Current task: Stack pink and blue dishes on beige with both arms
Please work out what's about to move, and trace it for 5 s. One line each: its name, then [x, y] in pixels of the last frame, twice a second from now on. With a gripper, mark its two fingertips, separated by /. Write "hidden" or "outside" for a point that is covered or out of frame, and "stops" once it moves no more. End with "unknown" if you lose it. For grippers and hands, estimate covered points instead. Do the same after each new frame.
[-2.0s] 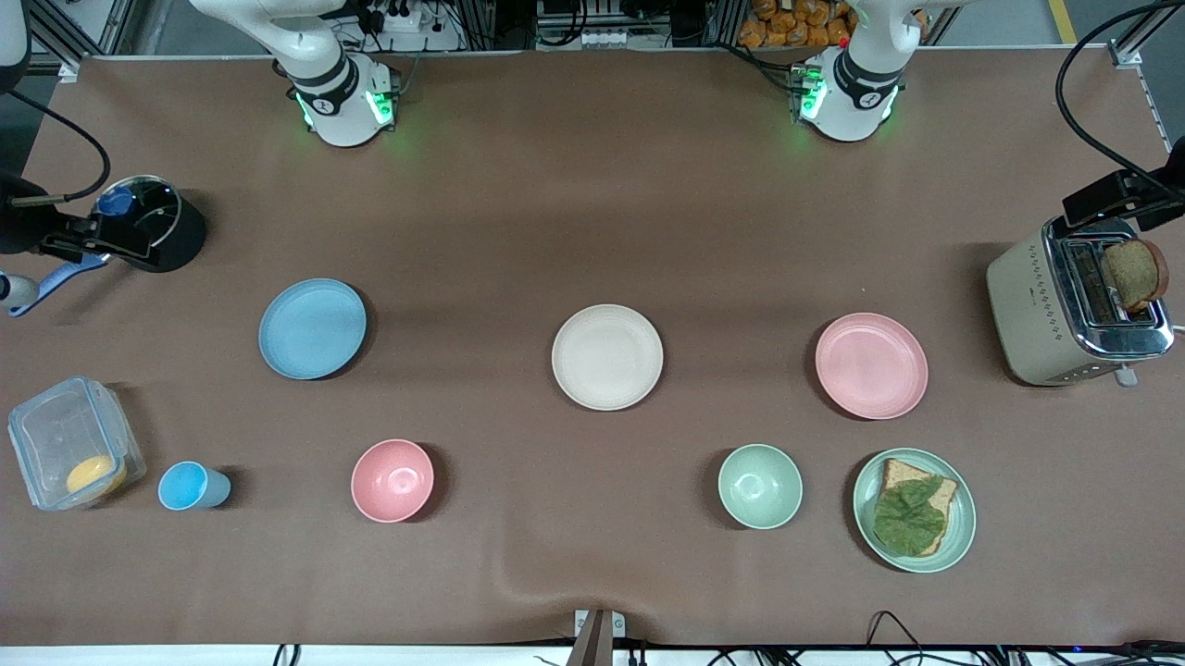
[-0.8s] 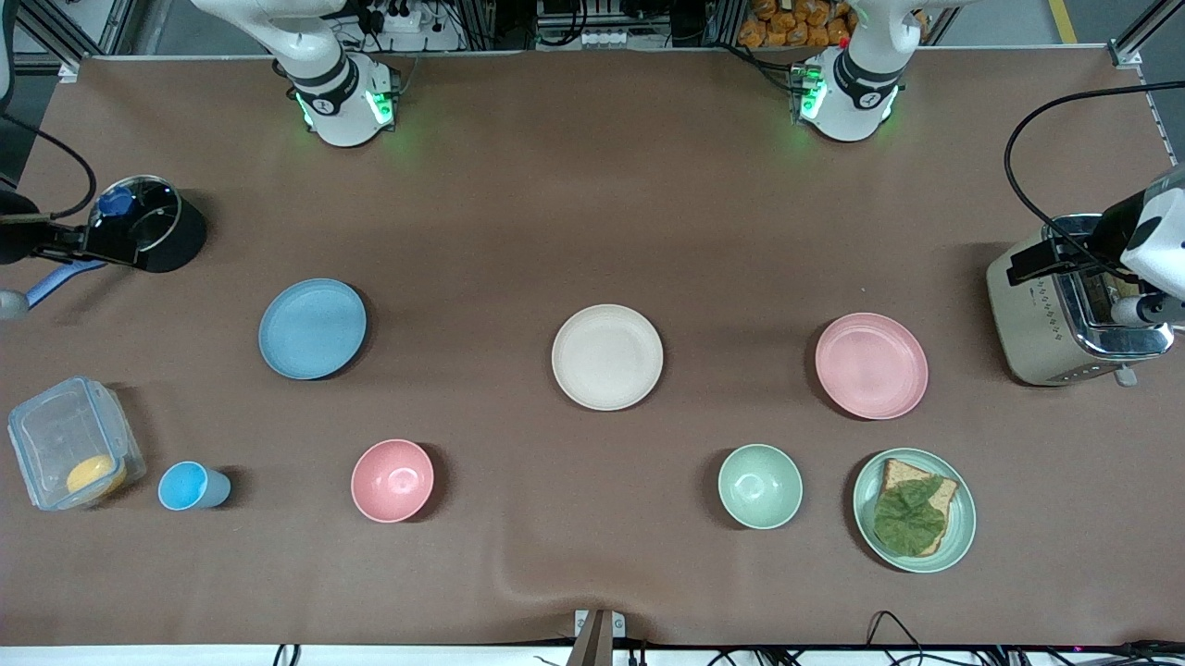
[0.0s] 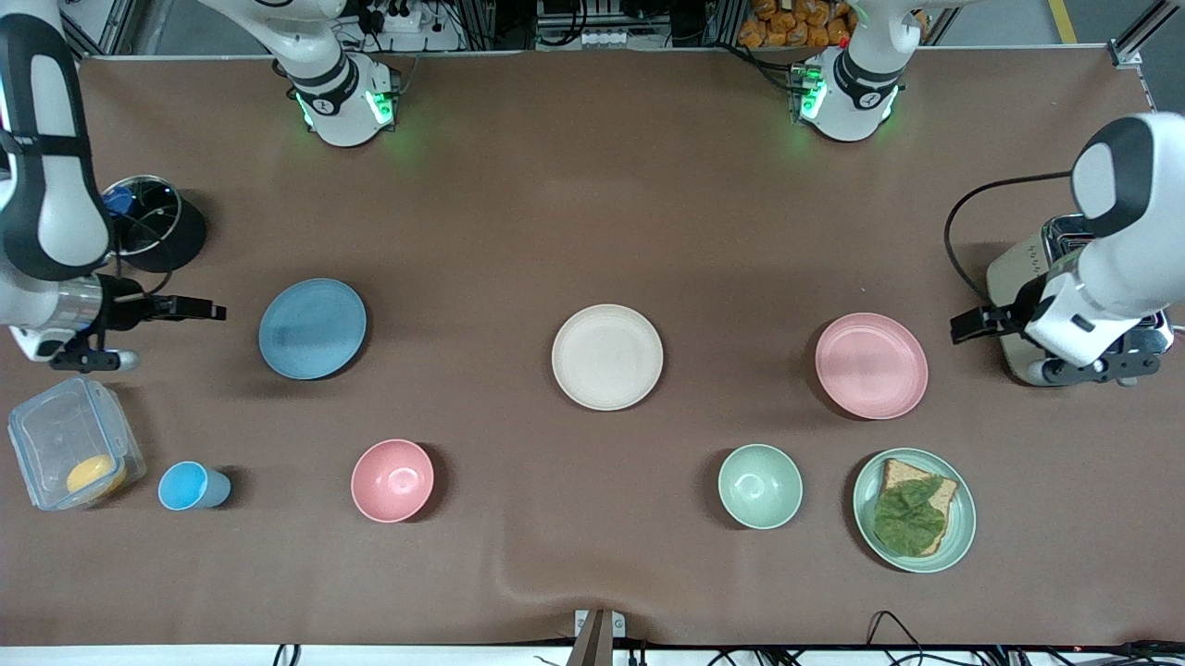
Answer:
pink plate: [872, 364] [872, 364] [872, 364] [872, 364] [872, 364] [871, 366] [866, 377] [873, 362] [842, 345] [808, 327] [715, 349]
robot's left gripper: [955, 340]/[1016, 334] [937, 360]/[995, 354] [912, 357]/[962, 350] [913, 358]/[959, 349] [904, 358]/[943, 349] [911, 356]/[925, 353] [912, 366]/[914, 366] [935, 347]/[938, 346] [920, 320]/[923, 320] [879, 319]/[882, 319] [777, 344]/[780, 344]
robot's right gripper: [185, 315]/[226, 314] [239, 325]/[269, 319] [252, 326]/[281, 319] [272, 324]/[281, 321] [279, 324]/[279, 323] [270, 330]/[271, 329] [264, 332]/[264, 332] [258, 333]/[259, 332] stops

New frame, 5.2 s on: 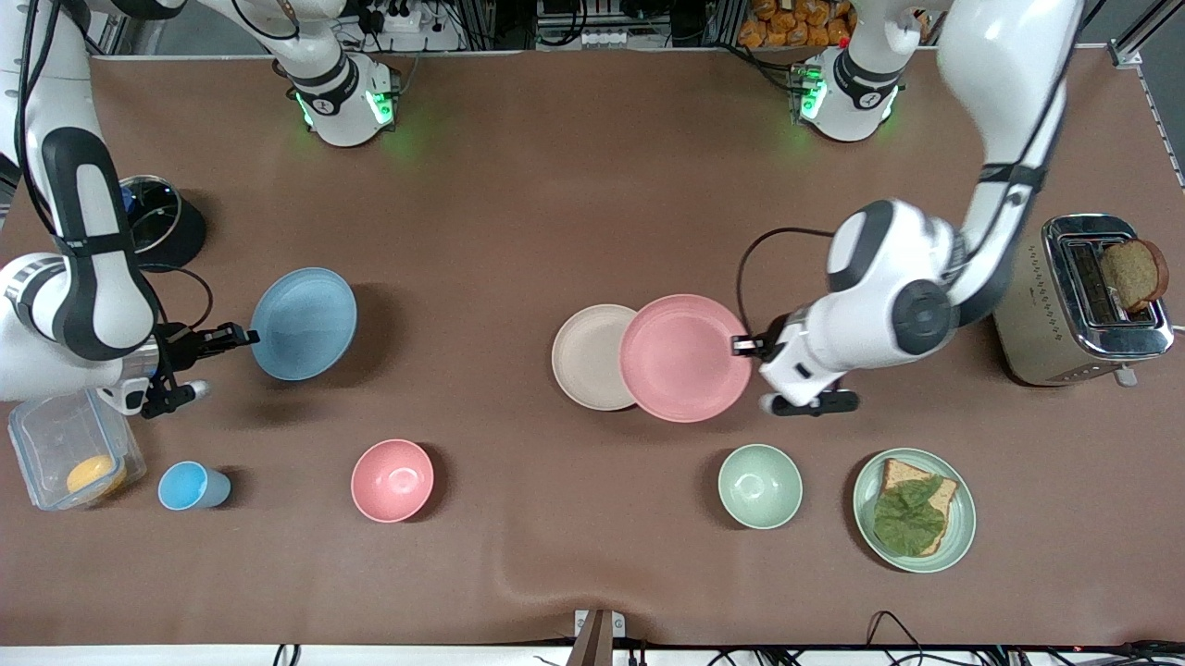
blue plate: [304, 324] [305, 323] [322, 318] [337, 318] [365, 317] [404, 316] [482, 327] [560, 331] [601, 331] [609, 338] [609, 345]
pink plate: [685, 357] [630, 359] [615, 359] stops
robot's left gripper: [739, 351]/[742, 351] [680, 355]/[683, 355] [666, 355]/[669, 355] [656, 348]/[659, 348] [659, 346]/[661, 346] [650, 353]/[672, 351] [798, 346]/[856, 333] [942, 267]/[1009, 246] [1002, 260]/[1070, 238] [1019, 256]/[1089, 235] [1020, 255]/[1090, 235]
robot's right gripper: [255, 337]/[256, 336] [256, 338]/[257, 337] [270, 333]/[270, 333] [283, 331]/[284, 330] [314, 327]/[315, 327] [340, 324]/[341, 324] [423, 327]/[424, 327] [511, 331]/[512, 331] [548, 327]/[549, 327] [558, 337]/[559, 337] [552, 343]/[576, 341]

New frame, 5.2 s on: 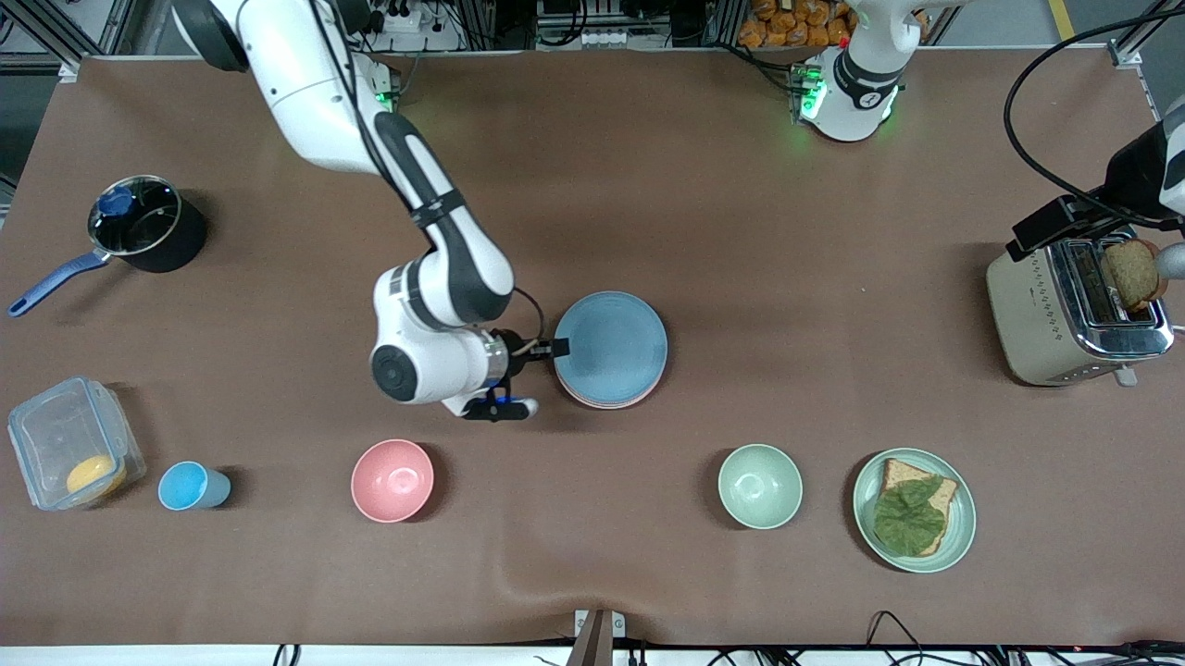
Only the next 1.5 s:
robot's right gripper: [527, 346]/[566, 344] [372, 362]/[418, 367] [221, 372]/[275, 375] [131, 312]/[194, 312]

